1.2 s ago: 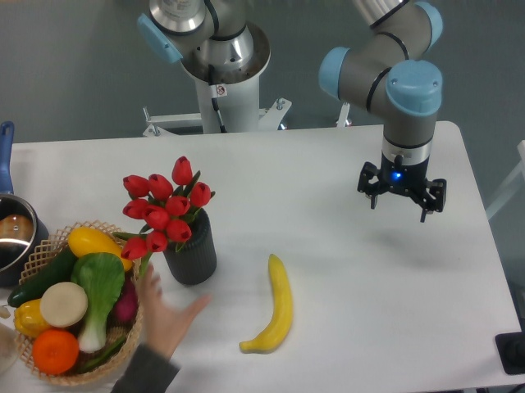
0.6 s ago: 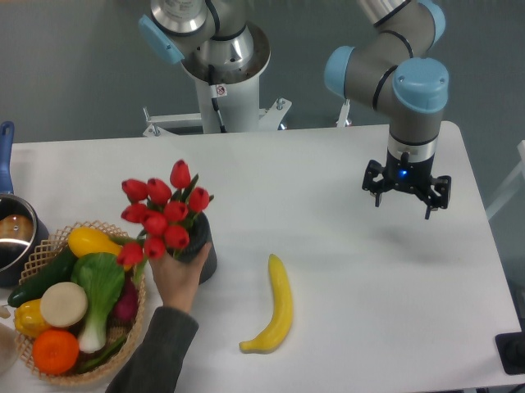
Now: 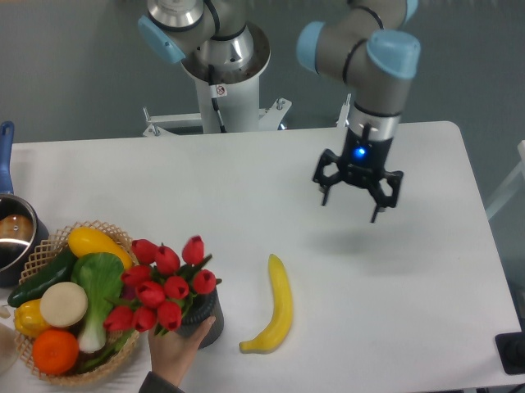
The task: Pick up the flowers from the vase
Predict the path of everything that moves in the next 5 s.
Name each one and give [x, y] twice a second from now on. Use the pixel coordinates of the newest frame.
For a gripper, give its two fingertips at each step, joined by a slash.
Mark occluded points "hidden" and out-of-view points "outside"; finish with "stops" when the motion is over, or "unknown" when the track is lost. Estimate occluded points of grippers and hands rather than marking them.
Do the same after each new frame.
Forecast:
red tulip bouquet: [167, 291] [167, 292] [167, 292] [162, 291] [161, 295] [167, 302] [175, 290] [214, 274] [281, 255] [343, 261] [395, 270]
dark grey ribbed vase: [197, 312] [197, 312] [197, 312] [196, 313] [194, 313] [193, 309] [192, 303] stops
gripper: [373, 217]/[328, 202] [300, 234]/[254, 207] [243, 294]/[203, 256] [198, 302]/[164, 260] [170, 292]/[168, 291] [179, 293]/[179, 293] [171, 277]/[171, 277] [205, 259]/[205, 259] [255, 243]/[255, 243] [335, 243]/[335, 243] [385, 258]/[385, 258]

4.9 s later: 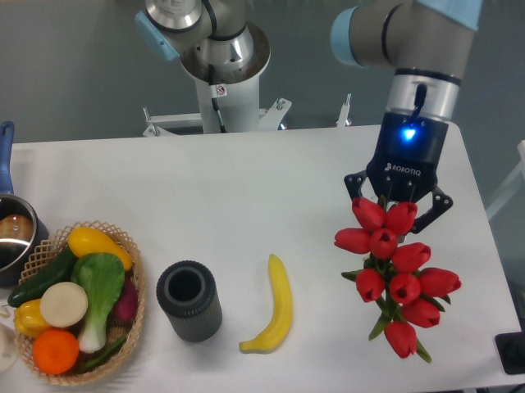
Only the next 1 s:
red tulip bouquet: [395, 272] [396, 257] [402, 236]
gripper: [387, 258]/[387, 258] [388, 236]/[388, 236] [394, 210]/[393, 209]

